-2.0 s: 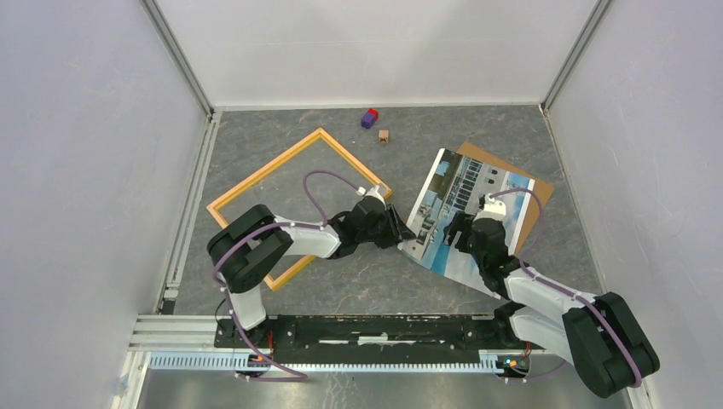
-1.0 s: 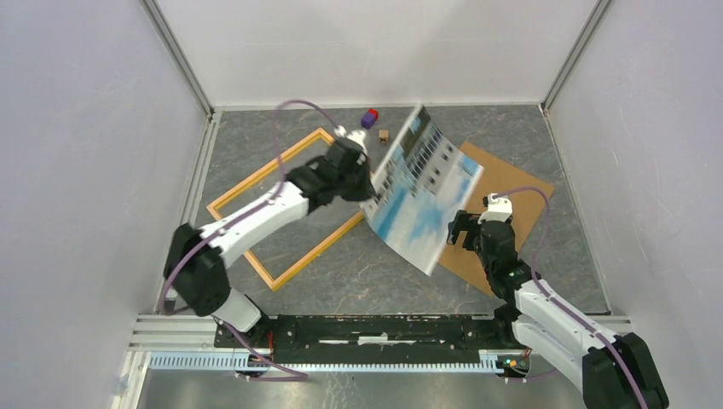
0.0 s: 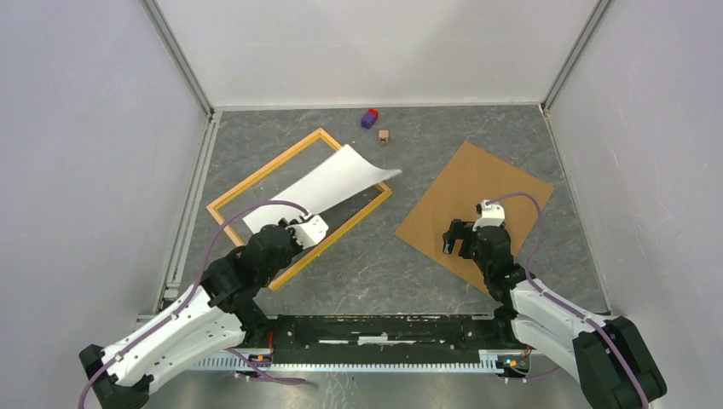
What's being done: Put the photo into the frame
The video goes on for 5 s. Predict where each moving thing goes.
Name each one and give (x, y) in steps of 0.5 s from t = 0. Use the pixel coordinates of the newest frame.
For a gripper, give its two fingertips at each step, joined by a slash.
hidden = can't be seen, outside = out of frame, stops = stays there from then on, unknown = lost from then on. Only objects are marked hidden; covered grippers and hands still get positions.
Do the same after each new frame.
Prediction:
printed photo: (319, 198) (321, 203) (323, 208) (324, 211) (324, 211) (320, 209) (308, 206) (299, 204) stops
robot's left gripper: (289, 228)/(289, 228) (299, 234)/(300, 235) (318, 224)/(334, 253) (347, 170)/(374, 196) (329, 164)/(361, 183) (321, 161)/(354, 179) (319, 161)/(352, 179) stops
robot's right gripper: (445, 233)/(474, 234) (441, 234)/(469, 234) (409, 212)/(432, 212) (396, 200)/(413, 202) (395, 205)/(404, 207) (395, 195)/(395, 195) (376, 193)/(376, 193) (365, 191)/(365, 191) (361, 189)/(361, 189) (359, 194)/(361, 194) (375, 185)/(390, 181)

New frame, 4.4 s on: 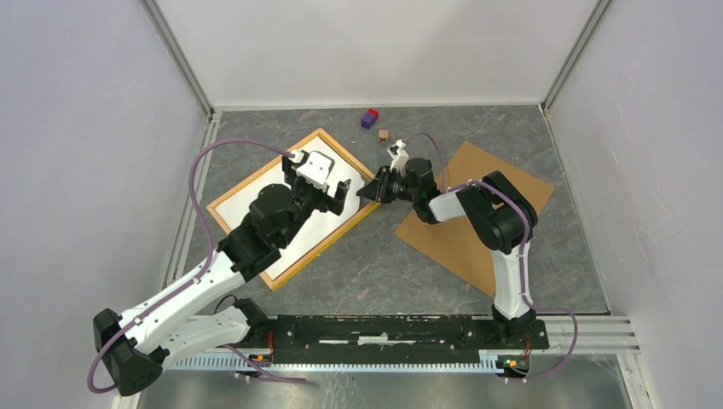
robot's left gripper: (315, 160)/(348, 178) (315, 160)/(349, 178) (326, 162)/(358, 181) (359, 197)/(387, 207) (383, 221)/(409, 225) (388, 221)/(414, 224) (400, 222)/(426, 222) (412, 225)/(432, 217) (417, 216)/(429, 205) (432, 222)/(441, 214) (433, 230)/(442, 223)
robot's right gripper: (358, 193)/(360, 192) (371, 188)/(384, 184) (412, 200)/(430, 198) (437, 232)/(462, 230) (463, 244)/(493, 249) (496, 239)/(526, 254) (506, 244)/(533, 262) (493, 239)/(521, 251) (494, 235)/(521, 248) (476, 224)/(502, 232) (469, 225)/(496, 232)

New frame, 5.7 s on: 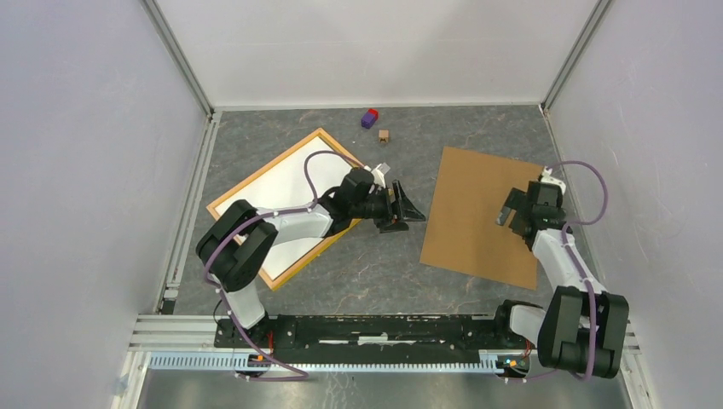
brown backing board: (482, 216) (482, 216) (479, 214) (476, 209) (470, 206) (463, 198) (460, 200) (467, 194) (458, 194) (434, 196) (427, 200)
robot's left gripper: (409, 226)/(424, 218) (409, 226)/(429, 222) (405, 229)/(429, 225) (420, 233)/(439, 222) (418, 230)/(425, 217) (413, 217)/(419, 205) (411, 222)/(416, 212) (421, 209)/(421, 208) (409, 208)/(410, 207) (375, 206)/(376, 205) (362, 199)/(369, 192)
robot's right gripper: (506, 219)/(536, 233) (516, 233)/(546, 249) (506, 230)/(534, 246) (501, 225)/(529, 238) (494, 225)/(523, 236) (472, 218)/(498, 227) (468, 218)/(493, 226) (466, 214)/(492, 220) (449, 215)/(475, 217) (422, 219)/(446, 219) (415, 224)/(439, 224)

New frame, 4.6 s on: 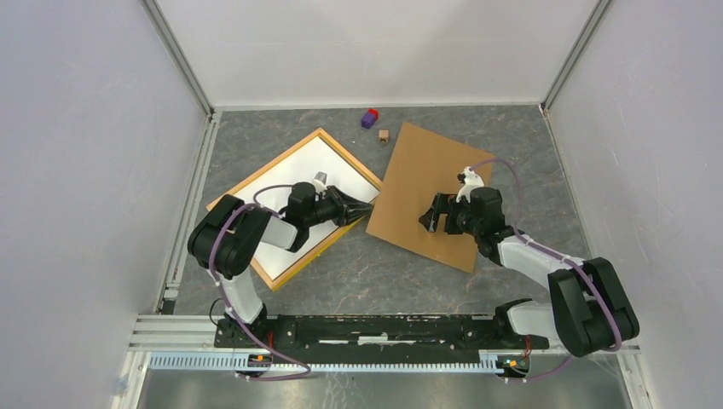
brown backing board: (430, 197) (427, 200) (427, 200) (427, 200) (429, 198) (433, 194) (437, 193) (437, 195) (428, 192) (406, 184) (366, 183)
robot's left gripper: (372, 207)/(373, 206) (361, 196)/(370, 189) (371, 195)/(387, 188) (374, 190)/(391, 184) (383, 186)/(396, 181) (391, 175)/(397, 169) (399, 174)/(402, 169) (409, 191)/(412, 187) (405, 197)/(405, 197) (372, 178)/(372, 178) (289, 167)/(289, 167)
robot's right gripper: (420, 220)/(444, 219) (416, 225)/(440, 225) (451, 221)/(481, 223) (452, 229)/(480, 231) (450, 226)/(477, 228) (451, 226)/(478, 229) (448, 224)/(474, 226) (448, 225)/(474, 227) (451, 225)/(479, 227) (449, 168)/(477, 173) (436, 151)/(459, 155)

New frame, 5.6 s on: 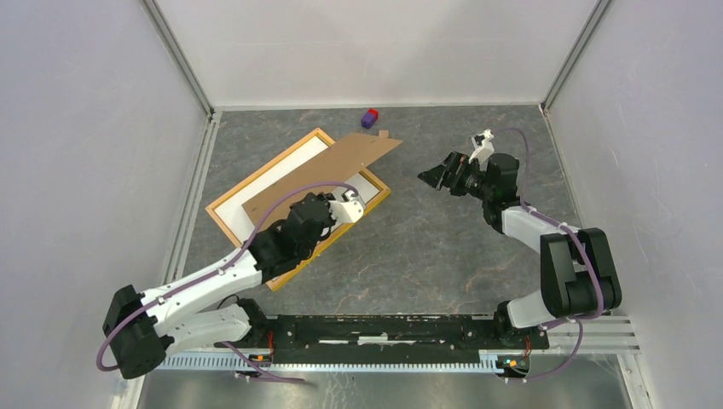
brown backing board: (319, 182) (309, 186) (299, 190) (291, 195) stops
robot's left gripper: (311, 193)/(311, 193) (309, 195)/(309, 195) (284, 203)/(284, 203) (284, 208)/(284, 208) (276, 203)/(289, 222) (280, 208)/(295, 234) (277, 208)/(294, 233) (274, 209)/(292, 232) (282, 213)/(301, 236) (292, 220)/(313, 242) (309, 217)/(331, 229)

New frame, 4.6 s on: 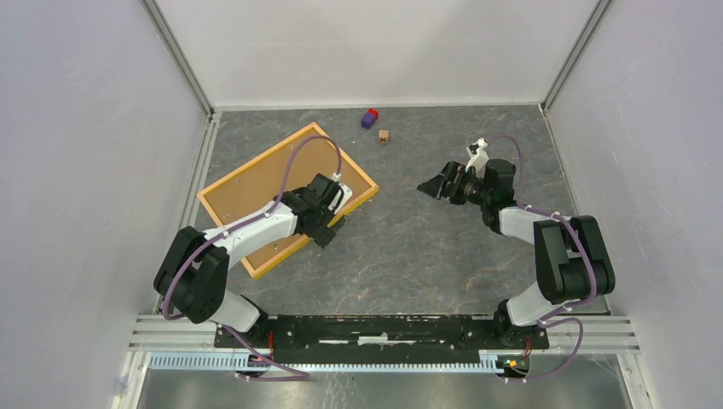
wooden picture frame: (288, 198) (288, 198) (324, 205) (359, 213) stops
brown backing board: (288, 198) (288, 198) (324, 205) (359, 213) stops
robot's left gripper: (298, 218)/(321, 237) (312, 224)/(332, 234) (342, 226)/(348, 228) (416, 217)/(429, 217) (383, 193)/(402, 198) (273, 227)/(302, 218) (279, 234)/(307, 221) (286, 242)/(312, 227) stops
robot's right gripper: (419, 187)/(436, 190) (420, 188)/(437, 191) (420, 190)/(437, 194) (436, 193)/(457, 198) (431, 203)/(456, 204) (396, 242)/(422, 232) (400, 252)/(427, 239) (394, 252)/(422, 240) (395, 253)/(416, 245) (408, 249)/(412, 248) (399, 252)/(414, 248)

